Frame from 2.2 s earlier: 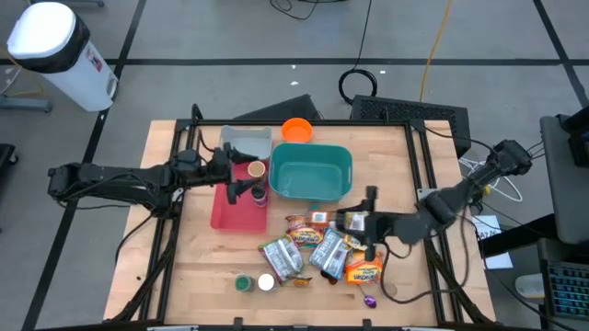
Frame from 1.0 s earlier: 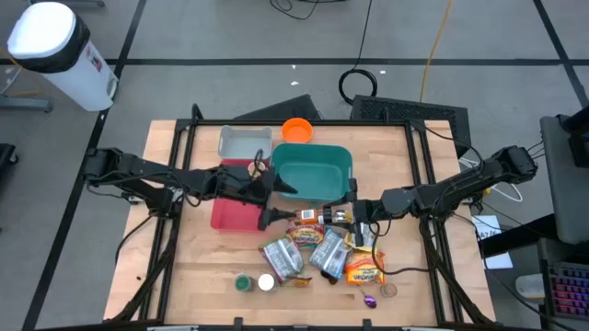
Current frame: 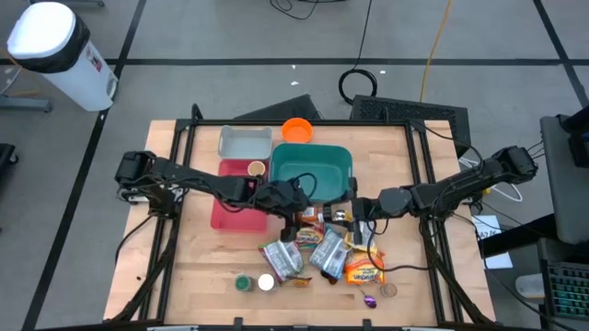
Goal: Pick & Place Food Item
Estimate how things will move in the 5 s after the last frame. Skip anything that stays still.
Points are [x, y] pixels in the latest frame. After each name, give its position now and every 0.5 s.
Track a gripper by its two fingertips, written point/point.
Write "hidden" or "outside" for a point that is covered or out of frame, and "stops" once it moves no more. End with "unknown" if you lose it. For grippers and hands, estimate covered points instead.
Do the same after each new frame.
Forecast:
red spice bottle with black cap: [314, 214] [310, 203] [311, 201] [315, 202] [321, 204] [327, 204] [326, 208] [319, 215] [314, 221] stops
robot's left gripper: [313, 207]/[313, 224] [313, 195]/[313, 207] [315, 199]/[312, 211] [325, 200]/[323, 212] [326, 199]/[325, 212] [323, 197]/[322, 211] [312, 195]/[313, 216] [315, 196]/[317, 217] [310, 218]/[306, 240] [317, 212]/[316, 235] [320, 212]/[318, 235]
robot's right gripper: [324, 218]/[324, 204] [337, 217]/[337, 198] [333, 210]/[334, 190] [316, 216]/[316, 190] [312, 210]/[312, 195] [318, 208]/[318, 198] [322, 217]/[321, 209] [307, 233]/[306, 225] stops

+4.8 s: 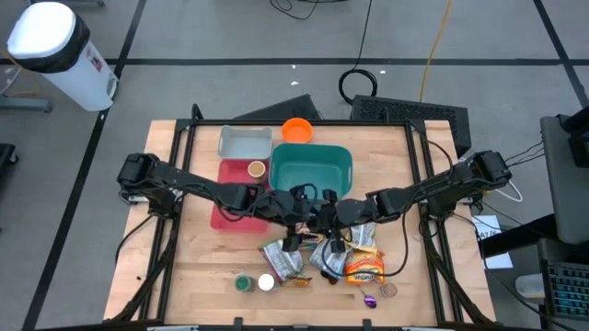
red spice bottle with black cap: [313, 222] [313, 222] [305, 211] [255, 180] hidden hidden hidden hidden hidden hidden [256, 220]
robot's left gripper: [319, 212]/[317, 235] [320, 212]/[318, 231] [309, 201]/[308, 215] [260, 172]/[266, 184] [224, 161]/[234, 168] [233, 171]/[242, 178] [240, 197]/[247, 206] [254, 207]/[257, 219] [258, 204]/[262, 220] [261, 213]/[262, 233] [267, 193]/[268, 215]
robot's right gripper: [308, 230]/[307, 221] [308, 230]/[307, 221] [317, 229]/[316, 211] [330, 225]/[328, 207] [329, 222]/[328, 203] [329, 222]/[328, 204] [329, 224]/[328, 205] [328, 223]/[327, 204] [329, 223]/[327, 205] [331, 224]/[329, 206] [333, 225]/[332, 207]

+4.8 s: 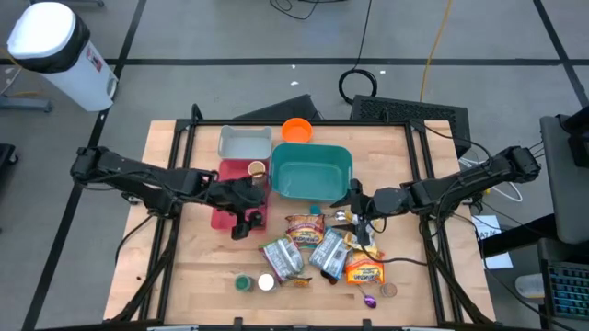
silver spoon: [327, 216] [327, 216] [327, 216] [327, 216] [326, 216] [326, 216] [326, 217] [328, 222] [317, 215] [315, 220] [318, 215]
yellow snack bag: [362, 234] [362, 234] [362, 234] [362, 234] [362, 233] [362, 233] [364, 234] [370, 235] [342, 215] stops
robot's left gripper: [266, 204]/[265, 225] [267, 192]/[268, 214] [269, 191]/[271, 213] [270, 191]/[272, 213] [270, 191]/[272, 213] [270, 191]/[272, 213] [270, 191]/[272, 213] [270, 191]/[272, 213] [278, 188]/[280, 211] [286, 192]/[289, 214] [299, 192]/[301, 216]
robot's right gripper: [331, 225]/[330, 206] [339, 230]/[338, 213] [344, 246]/[343, 228] [340, 210]/[346, 198] [341, 210]/[346, 201] [340, 212]/[343, 204] [342, 214]/[342, 213] [341, 216]/[341, 216] [337, 208]/[337, 208] [337, 212]/[337, 212] [336, 207]/[336, 207]

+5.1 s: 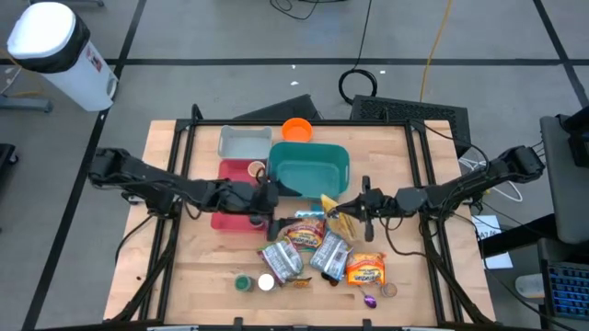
silver spoon: [318, 214] [318, 211] [317, 208] [317, 205] [313, 206] [290, 190] [259, 155] [246, 145] stops
robot's left gripper: [302, 194]/[304, 218] [315, 191]/[317, 215] [315, 200]/[316, 210] [315, 203]/[315, 205] [315, 205]/[315, 208] [287, 176]/[288, 178] [240, 123]/[241, 125] [243, 129]/[244, 130] [239, 131]/[241, 133] [230, 129]/[238, 135] [228, 121]/[241, 130]

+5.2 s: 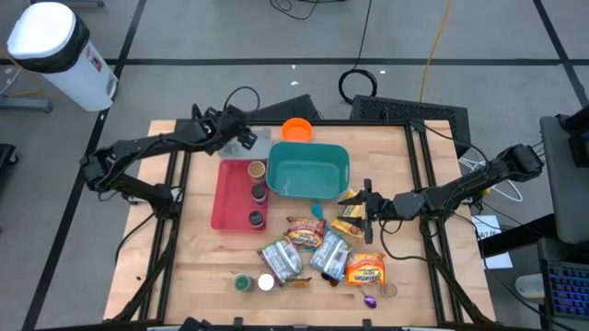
yellow snack bag: [350, 213] [350, 213] [350, 213] [350, 213] [350, 212] [348, 213] [348, 216] [339, 218] [325, 222] [301, 187] [288, 173]
robot's left gripper: [232, 118]/[245, 126] [237, 114]/[250, 122] [254, 132]/[263, 144] [246, 157]/[250, 171] stops
robot's right gripper: [337, 216]/[338, 203] [337, 216]/[338, 203] [338, 216]/[338, 203] [335, 222]/[335, 210] [342, 218]/[345, 206] [350, 218]/[353, 210] [352, 219]/[352, 218] [348, 222]/[348, 222] [326, 218]/[326, 218] [294, 173]/[294, 173] [287, 169]/[287, 168]

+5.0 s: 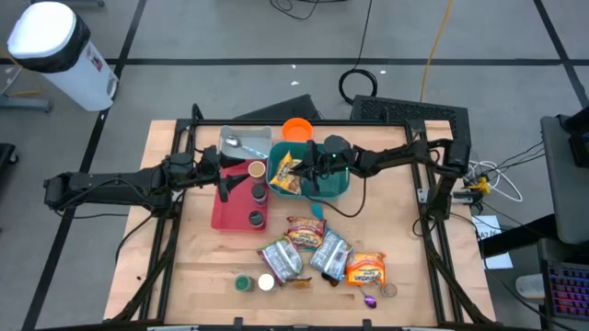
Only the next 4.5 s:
robot's right gripper: [287, 169]/[287, 168] [287, 172]/[287, 164] [310, 210]/[307, 195] [343, 255]/[338, 241] [364, 264]/[361, 251] [367, 260]/[366, 252] [364, 251]/[364, 251] [357, 254]/[356, 252] [363, 294]/[353, 279] [370, 263]/[368, 250]

